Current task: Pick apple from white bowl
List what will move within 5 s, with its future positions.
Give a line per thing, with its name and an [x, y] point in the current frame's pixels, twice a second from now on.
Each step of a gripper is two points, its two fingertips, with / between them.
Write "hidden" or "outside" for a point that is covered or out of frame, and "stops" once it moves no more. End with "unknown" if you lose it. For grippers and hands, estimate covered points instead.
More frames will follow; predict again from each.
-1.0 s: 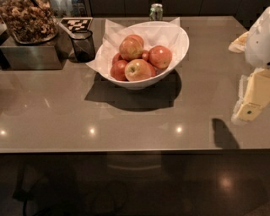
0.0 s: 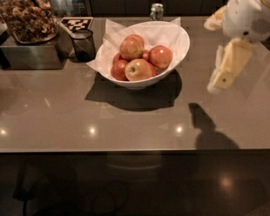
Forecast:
robot gripper: [212, 90]/[206, 26] [201, 75]/[195, 24] [190, 61]/[183, 23] [180, 51]/[174, 23] [173, 51]/[168, 23] [166, 51]/[162, 24] [160, 55]/[157, 30] [156, 61]/[152, 38] [155, 67]/[151, 45] [156, 71]/[152, 48] [157, 70]/[154, 48]

